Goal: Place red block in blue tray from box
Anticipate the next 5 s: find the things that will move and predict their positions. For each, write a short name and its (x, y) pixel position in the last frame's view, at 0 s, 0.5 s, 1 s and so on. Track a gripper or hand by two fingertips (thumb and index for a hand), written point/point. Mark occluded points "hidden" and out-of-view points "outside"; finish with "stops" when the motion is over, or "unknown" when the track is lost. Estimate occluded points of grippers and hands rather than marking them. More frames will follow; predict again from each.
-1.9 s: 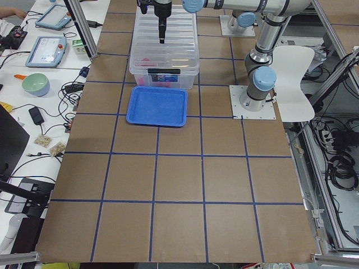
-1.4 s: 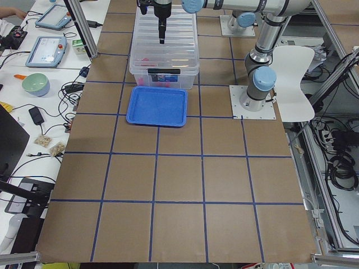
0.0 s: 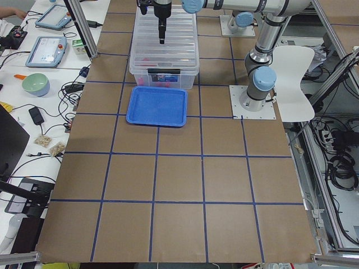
clear plastic box lid: (165, 35) (165, 31) (165, 27) (166, 23) (166, 18) (166, 16) stops
robot's left gripper: (162, 44)/(163, 33) (162, 44)/(163, 33) (162, 44)/(163, 33) (162, 44)/(163, 33) (162, 45)/(162, 34) (162, 44)/(162, 34) (162, 45)/(163, 34) (163, 45)/(164, 34) (163, 51)/(164, 41) (163, 63)/(164, 53) (161, 69)/(161, 58)
robot's right gripper: (165, 11)/(166, 4) (165, 9)/(165, 2) (164, 5)/outside outside outside outside outside outside outside outside outside

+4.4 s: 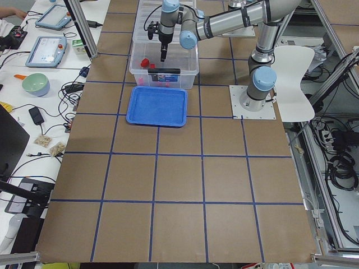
robot's left gripper: (163, 62)/(164, 51) (162, 69)/(162, 58) (159, 72)/(158, 61) (157, 74)/(157, 63) (157, 74)/(156, 63) (157, 73)/(155, 62) (154, 74)/(154, 63) (153, 74)/(152, 63) (152, 74)/(152, 65) (152, 72)/(152, 64) (153, 68)/(152, 60)

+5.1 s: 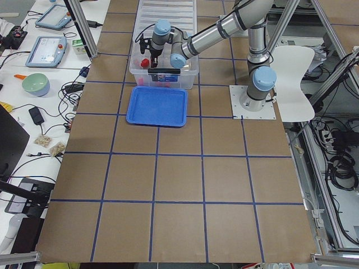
red block: (155, 64) (157, 67) (159, 71) (161, 91) (161, 99) (162, 106) (162, 110) stops
human hand: outside outside outside outside outside outside (5, 12)/(11, 10) (13, 19)/(19, 16) (16, 23)/(23, 20) stops
robot's left gripper: (153, 67)/(153, 58) (156, 64)/(155, 56) (158, 70)/(158, 61) (160, 97)/(160, 87) (158, 106)/(158, 97) (159, 110)/(159, 99) (156, 102)/(156, 87) (158, 78)/(159, 64) (164, 51)/(165, 39) (165, 47)/(166, 36) (163, 46)/(164, 34)

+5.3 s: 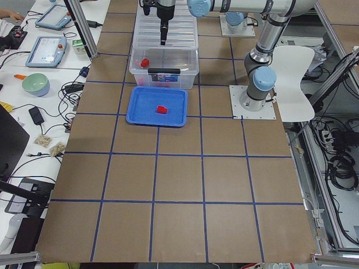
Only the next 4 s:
clear plastic box lid: (167, 17) (166, 24) (166, 30) (165, 34) stops
robot's right gripper: outside outside (164, 4)/outside (163, 7)/(165, 0) (162, 6)/outside outside outside outside outside

